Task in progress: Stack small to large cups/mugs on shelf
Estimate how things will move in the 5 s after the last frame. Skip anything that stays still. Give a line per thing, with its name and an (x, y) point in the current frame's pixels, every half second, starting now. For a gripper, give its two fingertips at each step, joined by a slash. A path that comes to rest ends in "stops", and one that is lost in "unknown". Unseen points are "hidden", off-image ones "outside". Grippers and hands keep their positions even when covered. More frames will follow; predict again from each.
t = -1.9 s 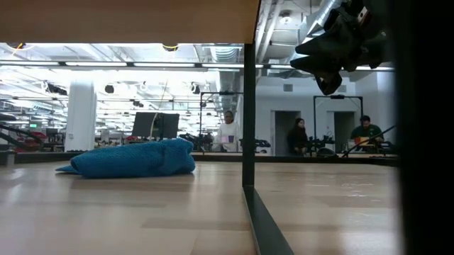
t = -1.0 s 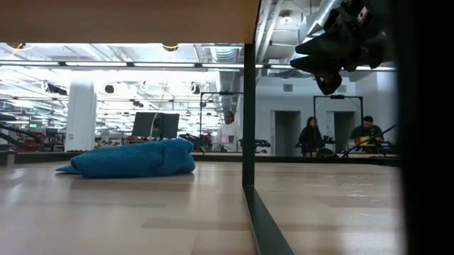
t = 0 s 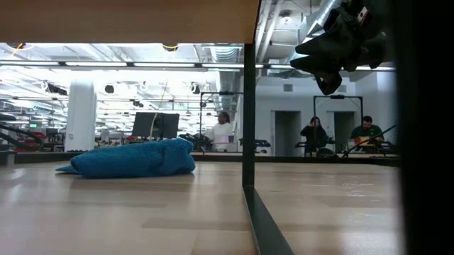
robot's left gripper: outside outside outside outside outside outside (93, 41)/(90, 38) (96, 10)/(93, 5) outside (121, 25)/(119, 22) (124, 44)/(122, 42)
robot's right gripper: (297, 50)/(291, 64) (297, 50)/(291, 64) (297, 50)/(291, 64) (297, 50)/(291, 64) (297, 50)/(291, 64) (296, 52)/(291, 64) (296, 52)/(291, 64) (293, 46)/(288, 57) (293, 47)/(288, 58) (293, 44)/(288, 56) (296, 41)/(289, 53)

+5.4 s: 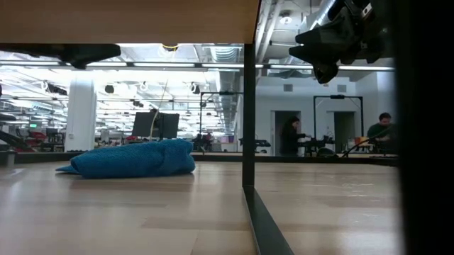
robot's left gripper: (120, 53)/(119, 50) (118, 71)/(118, 69) (117, 77)/(117, 76) (120, 68)/(119, 65) (123, 66)/(123, 64) (123, 67)/(123, 64) (126, 77)/(125, 75) (126, 81)/(126, 79) stops
robot's right gripper: (297, 39)/(290, 52) (299, 36)/(291, 49) (297, 48)/(291, 62) (294, 65)/(290, 75) (295, 61)/(291, 72) (329, 7)/(326, 22) (385, 12)/(384, 31) (443, 56)/(428, 70) outside outside outside

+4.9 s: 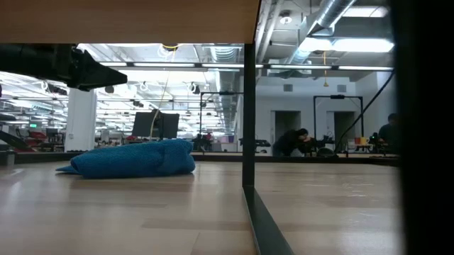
white plastic cup: hidden hidden hidden hidden hidden hidden (346, 27) (301, 1) hidden hidden hidden
robot's right gripper: outside outside outside outside (429, 110)/(427, 110) (407, 93)/(407, 93) (343, 0)/(343, 0) outside outside outside outside

